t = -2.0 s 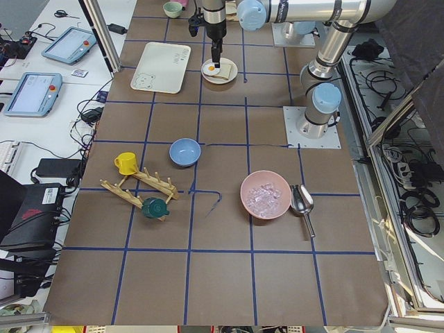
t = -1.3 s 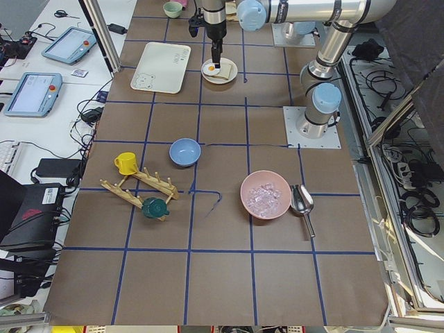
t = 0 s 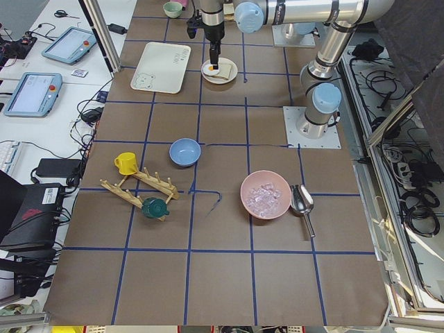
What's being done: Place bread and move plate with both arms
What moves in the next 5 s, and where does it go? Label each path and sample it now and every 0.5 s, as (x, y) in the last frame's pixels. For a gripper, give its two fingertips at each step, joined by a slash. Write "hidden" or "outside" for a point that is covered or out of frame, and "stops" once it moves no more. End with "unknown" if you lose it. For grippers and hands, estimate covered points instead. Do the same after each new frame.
robot's right gripper: outside outside outside outside (221, 4)/outside (228, 14)/(226, 4) (228, 16)/(226, 7) (228, 14)/(227, 11) (227, 13)/(227, 12) (221, 3)/(221, 2) outside

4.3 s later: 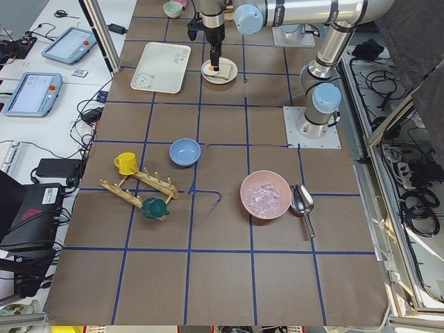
bread slice with brown crust: hidden hidden hidden hidden hidden (219, 50) (220, 58) (221, 65) stops
robot's left gripper: (217, 72)/(219, 57) (217, 72)/(219, 57) (217, 72)/(219, 57) (217, 72)/(219, 58) (217, 72)/(219, 58) (217, 72)/(219, 58) (217, 72)/(219, 58) (217, 72)/(219, 58) (210, 73)/(213, 59) (204, 80)/(206, 66) (206, 85)/(207, 71)
robot's right gripper: (224, 8)/(224, 7) outside outside (210, 8)/(210, 8) (216, 37)/(216, 37) (218, 48)/(218, 48) (220, 55)/(220, 54) (216, 48)/(219, 40) (202, 12)/(203, 1) outside outside

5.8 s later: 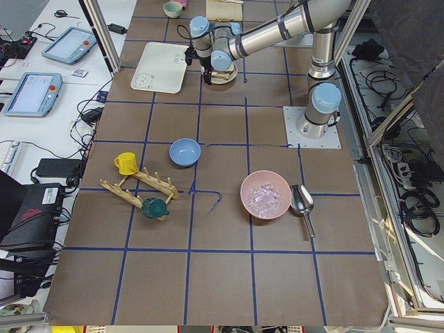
round cream plate: (219, 71) (219, 71) (219, 71) (214, 67) (208, 63) (202, 59) (189, 56) (171, 58) (164, 62) (157, 67) (157, 67)
robot's left gripper: (210, 85)/(211, 71) (214, 86)/(215, 77) (217, 89)/(218, 79) (217, 87)/(218, 83) (212, 81)/(212, 80) (203, 72)/(203, 71) (188, 70)/(188, 69) (166, 72)/(166, 72) (157, 78)/(157, 77) (157, 79)/(157, 75) (157, 81)/(156, 67)

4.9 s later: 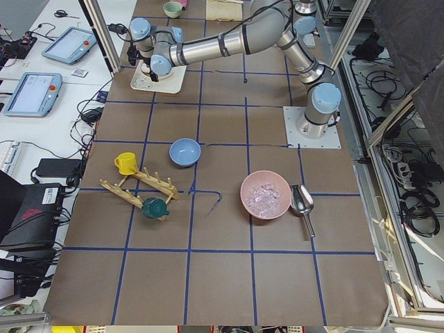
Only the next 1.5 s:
robot's left gripper: (157, 81)/(156, 68) (160, 76)/(159, 61) (184, 70)/(182, 55) (204, 69)/(201, 54)

